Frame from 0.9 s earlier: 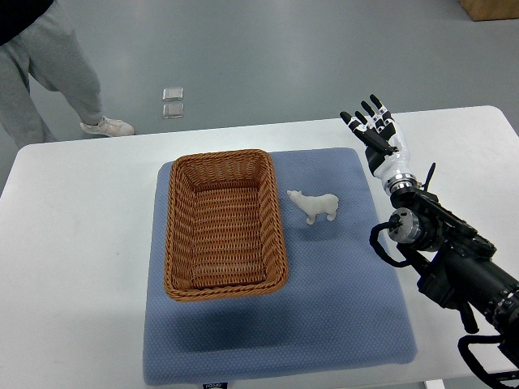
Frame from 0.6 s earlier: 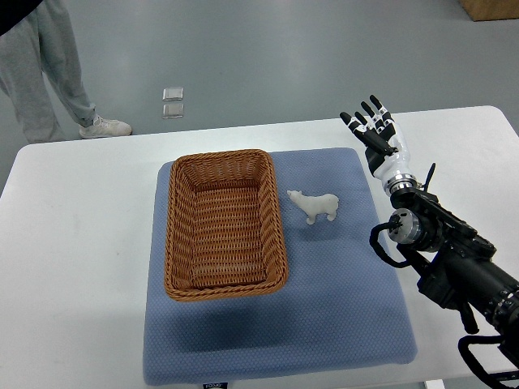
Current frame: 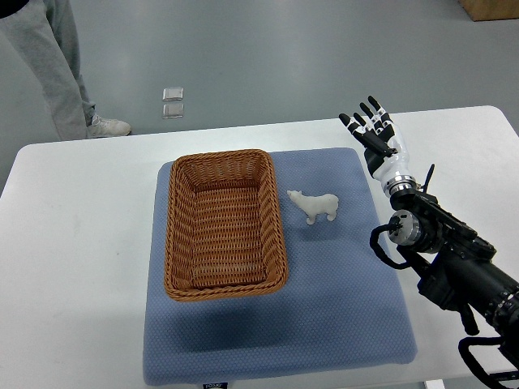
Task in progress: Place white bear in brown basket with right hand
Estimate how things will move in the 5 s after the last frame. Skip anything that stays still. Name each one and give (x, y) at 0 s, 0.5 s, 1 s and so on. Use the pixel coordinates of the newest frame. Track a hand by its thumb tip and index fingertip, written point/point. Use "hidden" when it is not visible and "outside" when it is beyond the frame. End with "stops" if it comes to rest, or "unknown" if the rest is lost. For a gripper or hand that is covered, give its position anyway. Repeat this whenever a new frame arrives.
white bear: (313, 207) (313, 207) (313, 207) (313, 207) (313, 207) (313, 207) (313, 207) (313, 207) (313, 206) (313, 206) (323, 175)
white and black robot hand: (341, 116)/(370, 97) (345, 99)/(375, 78) (348, 82)/(380, 59) (321, 103)/(333, 41) (349, 144)/(308, 90) (340, 180)/(287, 140) (335, 215)/(290, 175) (329, 221)/(289, 183) (326, 217)/(296, 188) (323, 214)/(304, 194) (332, 184)/(314, 163)

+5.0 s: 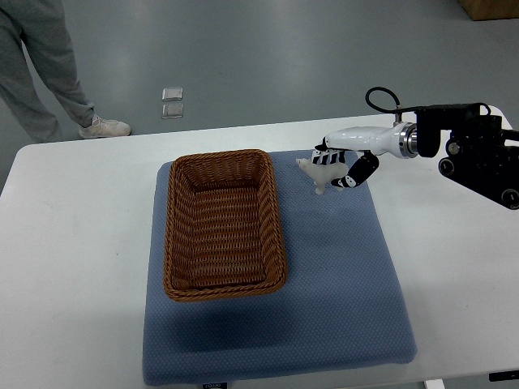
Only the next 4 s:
white bear: (324, 174) (241, 145) (237, 163) (233, 181) (230, 196) (232, 201) stops
white and black robot hand: (332, 183)/(314, 163) (255, 152)/(231, 132) (251, 170)/(227, 150) (246, 188)/(223, 169) (243, 203)/(220, 184) (245, 208)/(221, 189) (246, 222)/(200, 183) (200, 167)/(167, 104) (280, 81)/(304, 35)

